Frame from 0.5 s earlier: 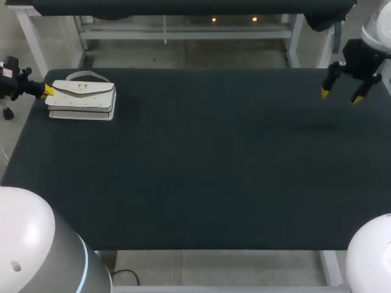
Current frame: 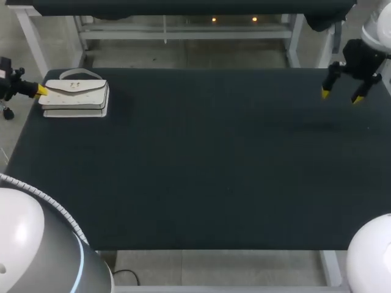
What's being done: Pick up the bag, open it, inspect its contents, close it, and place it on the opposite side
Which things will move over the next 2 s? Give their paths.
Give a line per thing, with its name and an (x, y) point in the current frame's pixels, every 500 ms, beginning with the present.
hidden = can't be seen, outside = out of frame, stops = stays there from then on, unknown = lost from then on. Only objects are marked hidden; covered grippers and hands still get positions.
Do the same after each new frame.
robot's left gripper: (42, 93) (40, 92) (29, 89) (28, 84) (34, 89)

